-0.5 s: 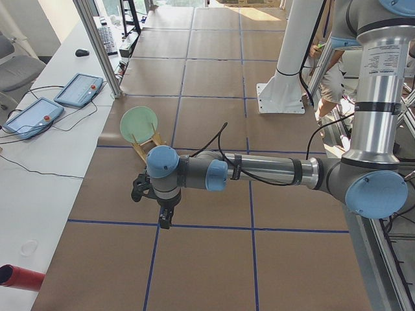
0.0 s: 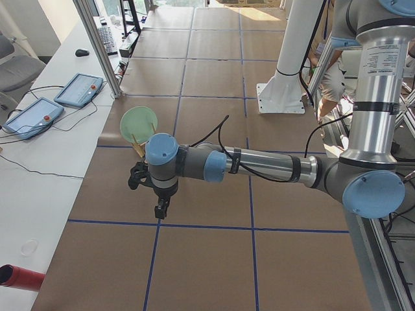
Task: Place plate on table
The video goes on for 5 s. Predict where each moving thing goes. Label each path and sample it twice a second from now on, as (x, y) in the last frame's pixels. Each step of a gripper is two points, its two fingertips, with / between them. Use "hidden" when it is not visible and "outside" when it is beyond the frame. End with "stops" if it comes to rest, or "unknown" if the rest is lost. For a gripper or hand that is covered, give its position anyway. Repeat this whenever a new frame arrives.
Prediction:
light green plate: (139, 124) (139, 124) (139, 124) (139, 124) (139, 124) (137, 122) (137, 114) (153, 97) (169, 90) (187, 105) (205, 120)
black robot gripper: (160, 218)/(161, 214) (153, 186)/(154, 182) (146, 154)/(147, 149) (140, 128)/(141, 123) (136, 124)/(139, 120) (132, 118)/(135, 115) (132, 108)/(134, 105) (145, 86)/(148, 85) (161, 77)/(163, 75) (181, 93)/(182, 91) (200, 108)/(201, 106)

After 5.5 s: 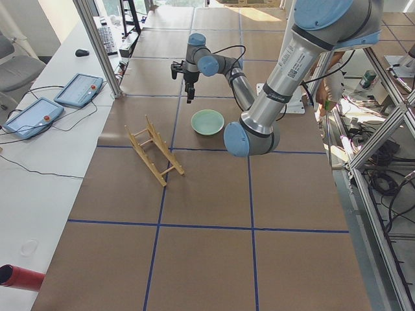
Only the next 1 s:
black robot gripper: (188, 103)/(191, 101) (162, 146)/(165, 144) (152, 209)/(155, 206)

